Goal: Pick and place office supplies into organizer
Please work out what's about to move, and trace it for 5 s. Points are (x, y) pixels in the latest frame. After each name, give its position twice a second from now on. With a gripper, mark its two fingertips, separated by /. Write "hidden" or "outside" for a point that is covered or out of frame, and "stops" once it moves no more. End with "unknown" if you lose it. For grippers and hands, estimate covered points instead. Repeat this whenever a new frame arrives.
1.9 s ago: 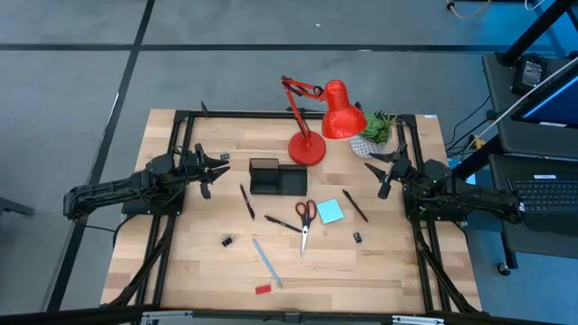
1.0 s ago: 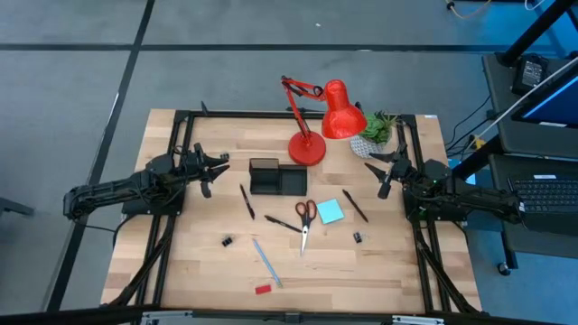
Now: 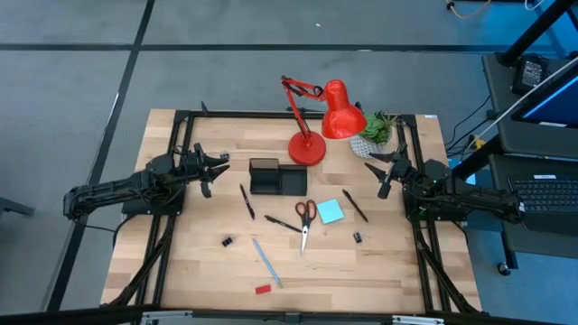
robot's left gripper: (229, 161)/(230, 165) (228, 160)/(230, 166) (229, 160)/(231, 170) (227, 155)/(229, 163) (226, 152)/(230, 160) (223, 150)/(230, 155) (217, 148)/(226, 151) (221, 151)/(229, 154) (223, 152)/(231, 155) stops

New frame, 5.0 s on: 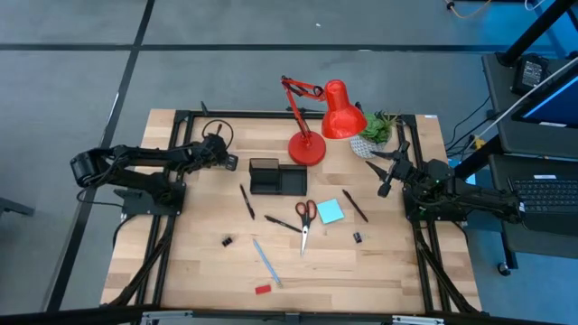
black binder clip: hidden hidden hidden (250, 172) (258, 190) (258, 190) (258, 188) (259, 187) (259, 187) (259, 187) hidden
robot's left gripper: (226, 152)/(227, 153) (228, 151)/(228, 151) (240, 153)/(240, 153) (251, 172)/(251, 172) (259, 191)/(259, 191) (261, 191)/(261, 191) (261, 189)/(261, 189) stops

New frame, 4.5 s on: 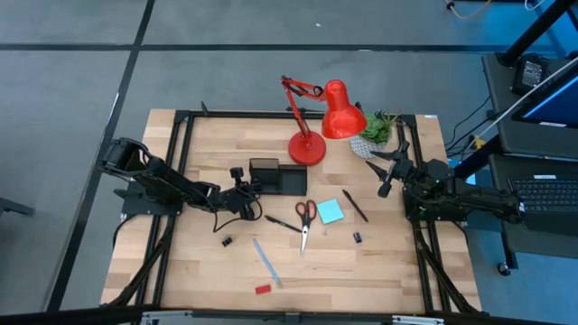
robot's left gripper: (262, 187)/(262, 188) (261, 186)/(262, 188) (262, 188)/(263, 190) (269, 191)/(270, 198) (264, 211)/(262, 219) (260, 209)/(257, 216) (255, 211)/(249, 217) stops

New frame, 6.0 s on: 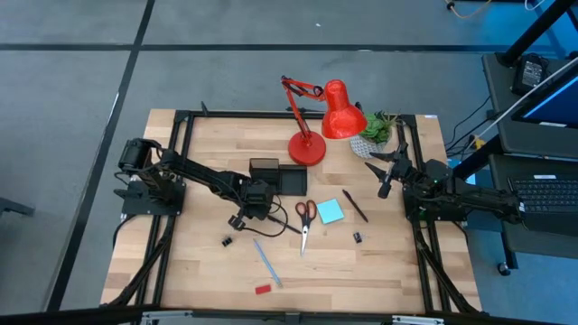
robot's left gripper: (259, 212)/(259, 213) (262, 206)/(261, 207) (279, 169)/(279, 170) (277, 158)/(277, 159) (271, 159)/(271, 160) (267, 159)/(267, 160) (271, 163)/(272, 164) (273, 163)/(273, 165) (273, 160)/(274, 165) (273, 177)/(272, 183) (273, 206)/(269, 215)

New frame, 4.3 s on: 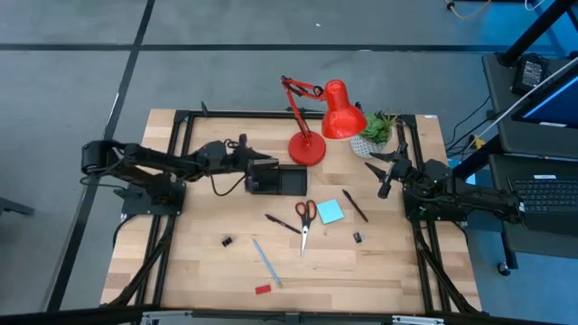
black pen: (283, 224) (283, 224) (283, 224) (283, 224) (283, 224) (283, 224) (283, 224) (283, 223) (281, 223) (274, 210) (266, 188)
robot's left gripper: (273, 158)/(273, 164) (273, 195)/(270, 204) (277, 213)/(273, 222) (281, 218)/(278, 226) (279, 217)/(276, 226) (275, 218)/(274, 225) (273, 220)/(272, 226) (273, 222)/(273, 226) (273, 223)/(273, 225) (271, 215)/(270, 217) (261, 187)/(262, 189)

